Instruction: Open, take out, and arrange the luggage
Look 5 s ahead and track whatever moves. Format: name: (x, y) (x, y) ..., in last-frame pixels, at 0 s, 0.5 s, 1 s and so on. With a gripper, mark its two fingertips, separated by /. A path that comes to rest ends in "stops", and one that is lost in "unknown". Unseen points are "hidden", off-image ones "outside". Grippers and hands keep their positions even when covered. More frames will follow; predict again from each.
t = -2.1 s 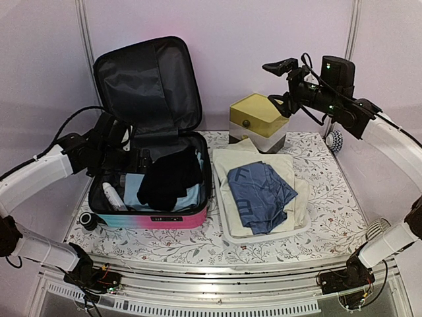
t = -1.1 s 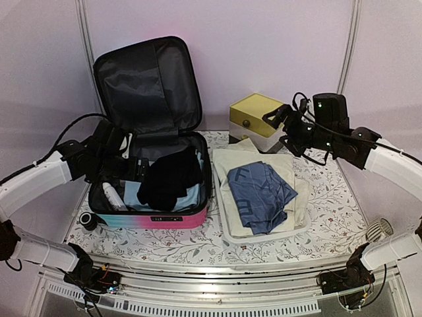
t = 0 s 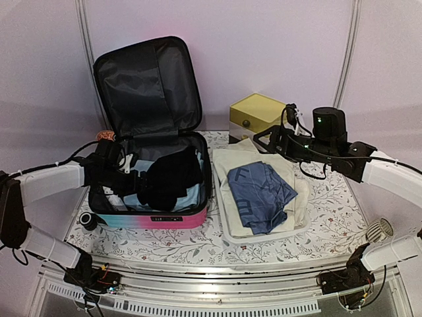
robot's left gripper: (138, 191)/(154, 187) (154, 174)/(173, 181) (169, 176)/(189, 190) (170, 178)/(185, 188) (173, 177)/(175, 178) (173, 170)/(175, 171) (161, 174)/(163, 176) (164, 176)/(172, 182) (165, 177)/(181, 188) (163, 179)/(173, 186) (161, 177)/(163, 179)

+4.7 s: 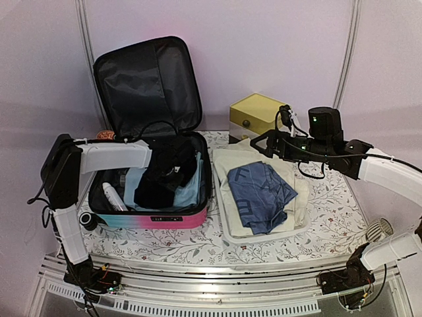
black garment: (164, 179) (162, 177) (165, 174) (167, 173) (171, 172) (177, 171) (184, 170) (193, 171) (196, 174) (199, 177) (201, 177)
robot's left gripper: (162, 179)/(169, 183) (161, 175)/(163, 176) (162, 170)/(165, 171) (166, 168)/(168, 168) (169, 167)/(172, 168) (178, 164)/(180, 165) (187, 164)/(189, 165) (194, 166)/(196, 166) (199, 169)/(201, 169) (203, 172)/(205, 173) (205, 171)/(207, 172)
robot's right gripper: (251, 143)/(268, 148) (251, 144)/(268, 148) (251, 144)/(268, 148) (251, 144)/(269, 149) (251, 144)/(269, 150) (245, 152)/(263, 163) (242, 154)/(258, 171) (232, 153)/(244, 176) (225, 151)/(235, 177) (218, 148)/(225, 176) (221, 159)/(227, 187)

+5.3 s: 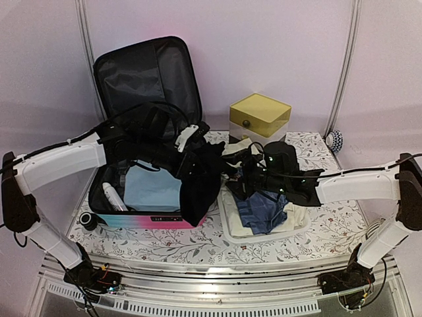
black garment: (202, 178) (217, 185) (232, 191) (247, 198) (250, 198) (254, 197) (254, 196) (255, 195) (255, 194) stops
robot's left gripper: (208, 173)/(209, 174) (223, 178)/(225, 180) (258, 193)/(261, 195) (260, 198)/(262, 200) (258, 192)/(267, 199) (265, 191)/(287, 208) (244, 178)/(263, 189) (219, 166)/(228, 169) (216, 172)/(224, 174) (218, 172)/(224, 173) (222, 167)/(227, 168)
robot's right gripper: (222, 157)/(226, 183) (237, 156)/(237, 157) (256, 160)/(256, 161) (261, 164)/(262, 165) (262, 161)/(263, 162) (267, 158)/(269, 159) (273, 154)/(277, 156) (263, 149)/(275, 153) (256, 156)/(265, 159) (261, 156)/(262, 156) (270, 155)/(271, 155)

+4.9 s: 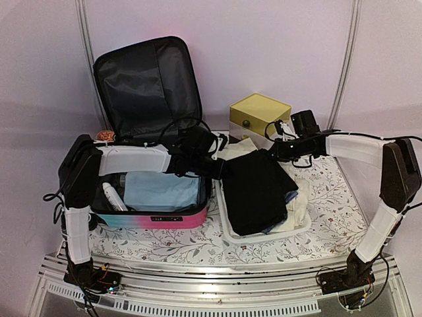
robot's left gripper: (221, 169)/(226, 170) (217, 160)/(228, 163) (168, 135)/(187, 139) (123, 163)/(146, 164) (122, 169)/(145, 167) (124, 172)/(145, 170) (121, 174)/(142, 172) (123, 182)/(140, 180) (119, 183)/(139, 177) (135, 188)/(147, 183) (143, 170)/(145, 169)
robot's right gripper: (268, 155)/(269, 155) (273, 143)/(282, 145) (247, 145)/(248, 145) (239, 172)/(239, 172) (247, 167)/(247, 168) (244, 204)/(245, 204) (246, 219)/(246, 219) (244, 210)/(244, 210) (245, 191)/(245, 191) (245, 191)/(245, 191) (240, 179)/(242, 179)

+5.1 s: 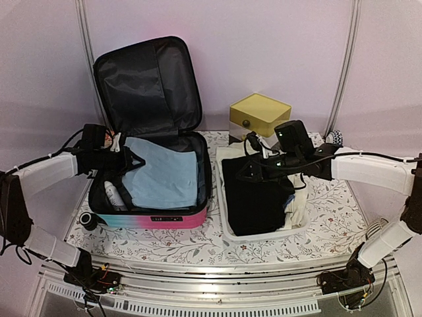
light blue folded garment: (160, 176) (163, 172) (175, 167) (211, 171) (228, 189) (228, 187) (228, 185) (236, 180) (253, 182) (254, 184) (254, 185)
robot's left gripper: (142, 164)/(144, 163) (150, 157)/(153, 156) (170, 156)/(172, 156) (225, 169)/(228, 168) (247, 175)/(267, 171) (210, 148)/(227, 145) (180, 163)/(197, 160) (178, 166)/(195, 163) (190, 177)/(206, 175) (204, 175)/(220, 176) (217, 174)/(231, 176)
robot's right gripper: (236, 177)/(238, 177) (214, 172)/(221, 173) (205, 172)/(220, 174) (248, 158)/(264, 165) (265, 169)/(280, 178) (266, 188)/(274, 194) (261, 188)/(262, 189) (276, 172)/(277, 173) (288, 162)/(290, 163) (294, 148)/(307, 152) (280, 189)/(280, 189)

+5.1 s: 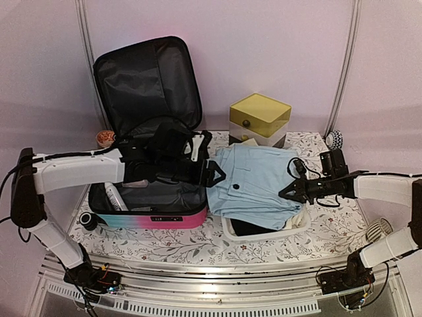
black garment: (257, 195) (257, 195) (257, 195) (257, 195) (257, 195) (257, 195) (257, 195) (257, 195) (265, 195) (311, 198) (313, 198)
light blue folded garment: (255, 186) (253, 186) (253, 186) (253, 186) (253, 186) (253, 186) (253, 186) (253, 186) (260, 186) (306, 188) (308, 188)
white plastic basket: (262, 199) (262, 199) (262, 199) (262, 199) (262, 199) (262, 199) (262, 199) (262, 199) (269, 199) (314, 201) (316, 201)
cream folded clothes: (259, 189) (259, 189) (259, 189) (259, 189) (259, 189) (259, 189) (259, 189) (259, 189) (266, 189) (312, 192) (314, 192)
robot's left gripper: (209, 174)/(225, 176) (172, 144)/(196, 146) (147, 145)/(170, 144) (141, 152)/(163, 149) (137, 159)/(158, 155) (134, 164)/(156, 159) (149, 169)/(167, 164) (161, 173)/(179, 170) (160, 171)/(178, 168) (159, 170)/(178, 167) (157, 166)/(176, 163)
robot's right gripper: (281, 194)/(281, 195) (278, 157)/(278, 157) (246, 178)/(246, 179) (252, 160)/(253, 160) (252, 164)/(252, 164) (258, 161)/(259, 161) (266, 176)/(274, 178) (247, 170)/(254, 172) (252, 179)/(252, 179) (304, 176)/(304, 176) (274, 161)/(274, 161)

